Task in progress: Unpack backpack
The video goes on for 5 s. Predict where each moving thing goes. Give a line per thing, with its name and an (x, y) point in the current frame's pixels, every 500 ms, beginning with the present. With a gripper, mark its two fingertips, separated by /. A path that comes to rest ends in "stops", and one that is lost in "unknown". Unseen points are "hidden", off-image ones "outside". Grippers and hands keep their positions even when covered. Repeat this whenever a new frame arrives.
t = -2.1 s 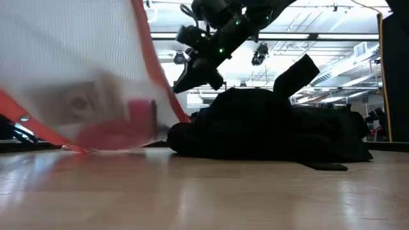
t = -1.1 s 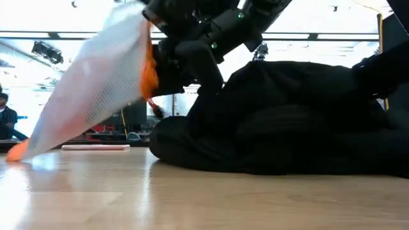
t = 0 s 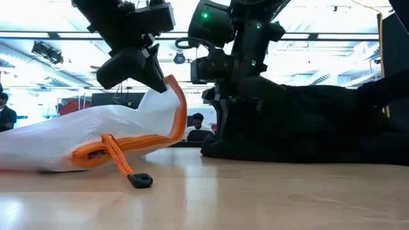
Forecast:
robot's left gripper: (167, 89)/(166, 90) (171, 44)/(168, 49) (121, 45)/(109, 46) (116, 56)/(105, 55) (111, 15)/(94, 6) (90, 52)/(63, 51) (75, 81)/(45, 84) (79, 88)/(51, 95) (70, 91)/(40, 97) (59, 99)/(37, 108) (97, 115)/(89, 128)
robot's right gripper: (221, 146)/(221, 146) (202, 84)/(202, 84) (185, 64)/(185, 64) (155, 90)/(157, 102) (77, 172)/(103, 166) (83, 173)/(94, 169) (77, 162)/(77, 162) (75, 104)/(75, 104) (91, 93)/(91, 93) (96, 69)/(96, 69) (93, 64)/(93, 64)

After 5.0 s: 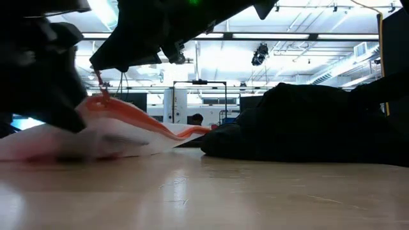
white mesh pouch with orange zipper: (89, 134) (92, 130) (85, 124) (72, 115) (64, 113) (64, 112) (70, 96) (71, 96) (73, 96) (72, 97) (88, 112)
black backpack: (310, 126) (310, 126) (315, 126) (324, 126) (327, 126) (327, 126) (327, 126) (327, 126) (327, 126) (328, 126) (332, 126)
robot's left gripper: (97, 115)/(89, 128) (119, 101)/(119, 107) (103, 64)/(103, 64) (9, 25)/(9, 25) (10, 33)/(10, 33) (27, 49)/(27, 49) (59, 9)/(59, 9) (77, 7)/(77, 7) (83, 11)/(83, 11) (72, 21)/(72, 21) outside
robot's right gripper: (93, 64)/(93, 64) (90, 63)/(90, 63) (185, 98)/(185, 98) (243, 114)/(243, 114) (266, 107)/(266, 107) (223, 85)/(222, 84) (186, 139)/(193, 137) (158, 122)/(169, 127) (146, 155)/(159, 157) (161, 166)/(162, 166) (250, 126)/(250, 126)

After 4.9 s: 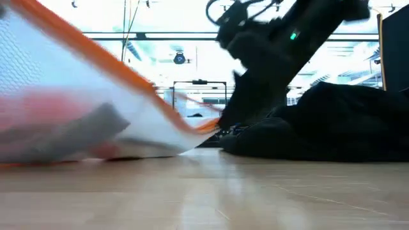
white mesh pouch with orange zipper: (64, 103) (185, 148) (185, 148) (181, 148) (170, 147) (140, 147) (105, 137) (107, 126) (112, 137) stops
robot's left gripper: outside outside (199, 8)/(194, 6) (272, 110)/(285, 137) (229, 140)/(238, 172) (205, 157)/(205, 158) (72, 120)/(72, 120) (2, 68)/(2, 68) (118, 40)/(117, 40) (181, 18)/(169, 22) (74, 27)/(38, 30)
robot's right gripper: (224, 133)/(224, 133) (274, 115)/(274, 115) (255, 112)/(255, 112) (254, 112)/(254, 112) (251, 110)/(251, 110) (251, 107)/(251, 107) (266, 130)/(266, 130) (241, 116)/(241, 116) (224, 104)/(224, 104) stops

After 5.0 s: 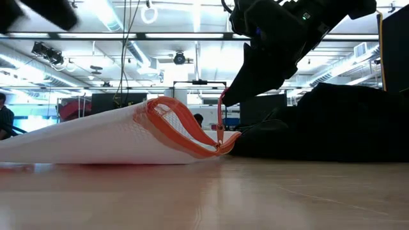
white mesh pouch with orange zipper: (112, 137) (112, 137) (112, 137) (112, 138) (99, 123) (89, 112) (96, 131) (158, 136) (147, 144) stops
robot's left gripper: (74, 27)/(38, 30) (115, 53)/(84, 72) (177, 89)/(154, 142) (180, 128)/(175, 152) (150, 96)/(150, 96) outside outside outside outside (24, 117)/outside (71, 133)/(55, 152)
robot's right gripper: (224, 104)/(224, 104) (224, 104)/(224, 104) (224, 104)/(224, 104) (223, 104)/(223, 104) (238, 123)/(238, 123) (240, 125)/(240, 125) (252, 111)/(252, 111) (297, 153)/(297, 153) (275, 139)/(275, 139) (266, 134)/(266, 134) (263, 130)/(263, 130)

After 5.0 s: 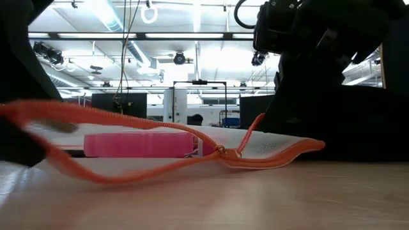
white mesh pouch with orange zipper: (144, 144) (147, 143) (144, 138) (133, 120) (132, 110) (131, 106) (126, 115) (121, 125) (133, 126) (134, 125) (127, 126)
robot's left gripper: (71, 133)/(55, 152) (60, 142)/(60, 142) (78, 109)/(78, 109) (91, 58)/(91, 58) (107, 35)/(107, 35) (94, 30)/(94, 30) (23, 66)/(23, 66) (36, 75)/(36, 75) (82, 68)/(82, 68) (100, 59)/(100, 59) (101, 59)/(101, 59)
robot's right gripper: (263, 130)/(263, 130) (306, 122)/(295, 129) (306, 186)/(292, 182) (290, 153)/(277, 150) (266, 158)/(256, 145) (249, 155)/(248, 153) (286, 167)/(286, 167) (267, 121)/(266, 120) (290, 118)/(271, 120) (270, 184)/(259, 174) (265, 203)/(264, 202)

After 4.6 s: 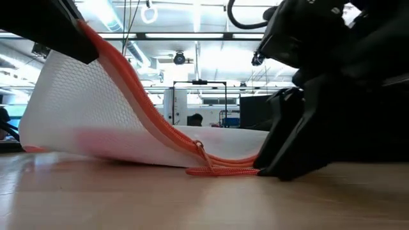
white mesh pouch with orange zipper: (134, 125) (126, 126) (117, 126) (122, 120) (147, 103) (168, 89) (169, 89) (155, 95) (136, 103) (144, 101) (151, 102)
robot's left gripper: (101, 59)/(101, 59) (96, 62)/(96, 63) (5, 75)/(5, 75) (98, 19)/(98, 19) outside outside outside outside (108, 21)/(108, 21) (142, 13)/(142, 13) (151, 14)/(151, 14)
robot's right gripper: (268, 185)/(257, 176) (269, 197)/(268, 196) (353, 164)/(353, 164) (268, 98)/(266, 98) (257, 91)/(250, 95) (255, 95)/(251, 101) (244, 102)/(244, 103) (267, 119)/(266, 119) (295, 143)/(295, 143) (284, 103)/(279, 109) (239, 144)/(235, 151)

